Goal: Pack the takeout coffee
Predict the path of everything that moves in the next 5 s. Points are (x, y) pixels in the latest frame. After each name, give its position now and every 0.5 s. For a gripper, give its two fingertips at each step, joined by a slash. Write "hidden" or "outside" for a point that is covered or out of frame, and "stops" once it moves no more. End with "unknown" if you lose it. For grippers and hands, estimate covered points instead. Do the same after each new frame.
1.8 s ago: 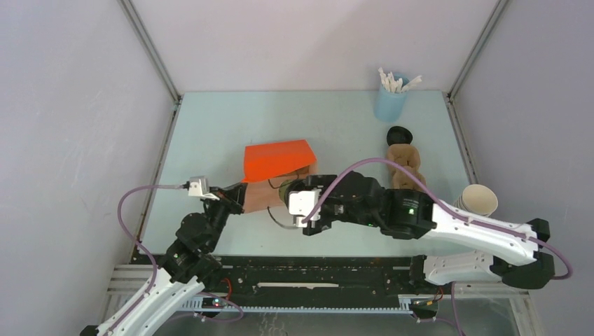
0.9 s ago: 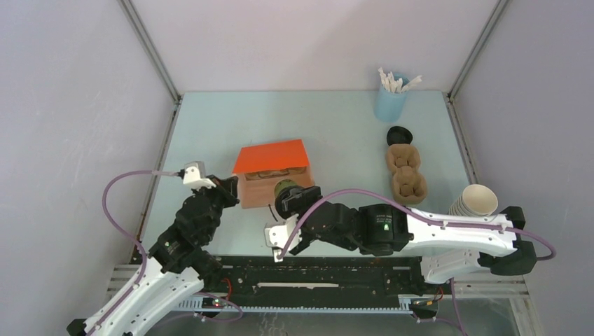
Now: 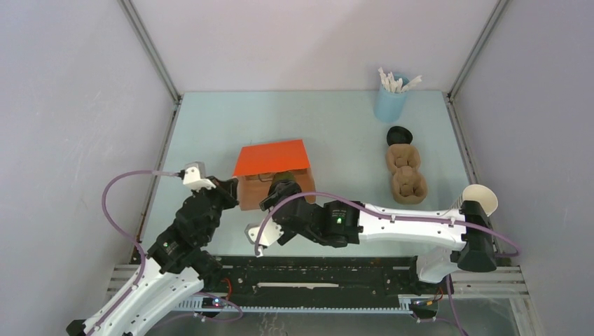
orange paper bag: (274, 174) (273, 172) (271, 170) (274, 169) (287, 174) (280, 177) (278, 176) (276, 174) (275, 173) stops
robot's left gripper: (236, 179)/(236, 179) (236, 180)/(236, 180) (237, 183)/(237, 183) (248, 186)/(248, 186) (259, 192)/(259, 192) (244, 190)/(244, 190) stops
robot's right gripper: (288, 208)/(279, 187) (284, 208)/(273, 189) (285, 198)/(275, 178) (287, 194)/(279, 173) (296, 205)/(286, 184) (291, 199)/(282, 179) (290, 196)/(280, 177) (292, 192)/(282, 172) (291, 185)/(283, 166) (286, 180)/(279, 160) (283, 177)/(277, 157)

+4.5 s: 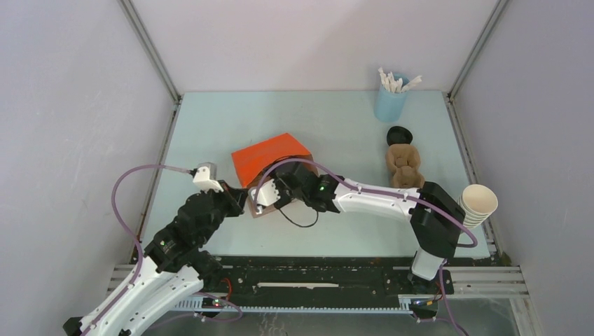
orange paper bag: (274, 172) (271, 171) (269, 170) (265, 169) (264, 168) (273, 168) (292, 182) (297, 189) (297, 191) stops
robot's left gripper: (247, 190)/(247, 190) (248, 190)/(248, 190) (246, 191)/(246, 191) (245, 190)/(245, 190) (245, 189)/(245, 189) (252, 188)/(252, 188) (263, 195)/(263, 195) (266, 199)/(266, 199) stops
robot's right gripper: (286, 180)/(279, 160) (283, 177)/(277, 157) (280, 172)/(274, 153) (276, 169)/(271, 150) (274, 170)/(270, 150) (280, 170)/(276, 150) (301, 187)/(298, 166) (309, 202)/(306, 180) (309, 200)/(307, 178) (305, 198)/(303, 176) (308, 204)/(306, 177)

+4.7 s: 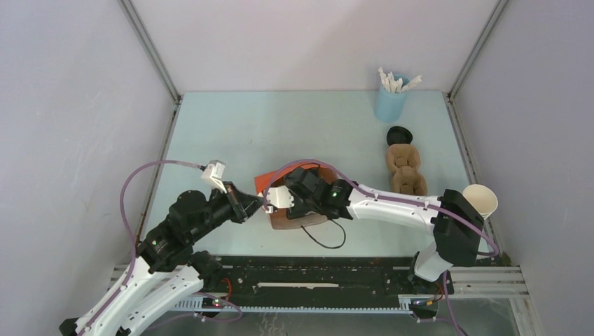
robot's right gripper: (305, 200)/(302, 175) (309, 205)/(308, 178) (309, 206)/(308, 179) (309, 205)/(310, 178) (307, 206)/(309, 180) (303, 199)/(305, 184) (298, 191)/(299, 185) (297, 188)/(298, 184) (300, 189)/(300, 185) (313, 192)/(313, 188) (307, 193)/(307, 189)

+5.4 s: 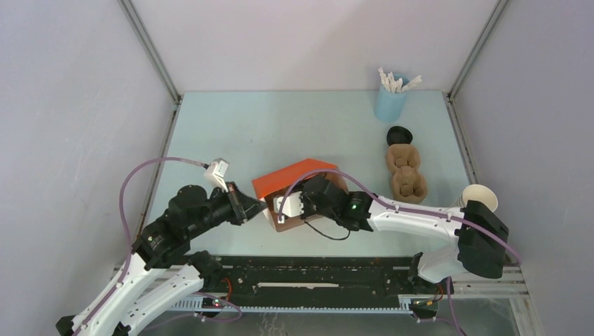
orange paper bag: (301, 193) (296, 188) (288, 181) (279, 175) (273, 170) (272, 169) (273, 169) (275, 168) (277, 168) stops
robot's left gripper: (266, 204)/(266, 204) (264, 201)/(264, 201) (256, 192)/(259, 190) (230, 185)/(248, 179) (216, 187)/(235, 181) (213, 188)/(232, 182) (213, 189)/(232, 183) stops
robot's right gripper: (306, 191)/(305, 187) (301, 185)/(300, 181) (295, 180)/(295, 176) (286, 174)/(285, 170) (282, 172)/(282, 169) (278, 172)/(277, 170) (280, 171)/(280, 169) (279, 169)/(279, 167) (284, 168)/(281, 156) (284, 156)/(283, 134) (312, 108)/(331, 86)

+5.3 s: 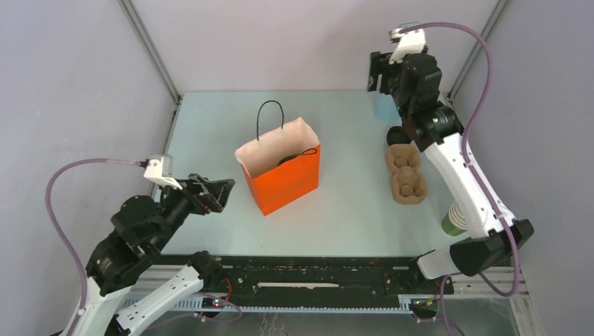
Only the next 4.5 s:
white wrapped straw: hidden (405, 89) (405, 89) (405, 88) (404, 82) (372, 69) (284, 140) hidden hidden hidden
robot's left gripper: (209, 178)/(233, 179) (190, 149)/(219, 150) (195, 148)/(225, 148) (195, 149)/(225, 149) (194, 153)/(223, 153) (189, 167)/(215, 166) (186, 177)/(210, 175) (184, 180)/(207, 178) (182, 182)/(205, 179) (172, 168)/(198, 165)
robot's right gripper: (372, 68)/(400, 65) (413, 82)/(428, 88) (412, 79)/(422, 84) (413, 81)/(417, 83) (427, 67)/(427, 67) (401, 64)/(401, 64) (296, 134)/(296, 134) (259, 152)/(259, 152) (249, 157)/(264, 138) (397, 155)/(422, 127)

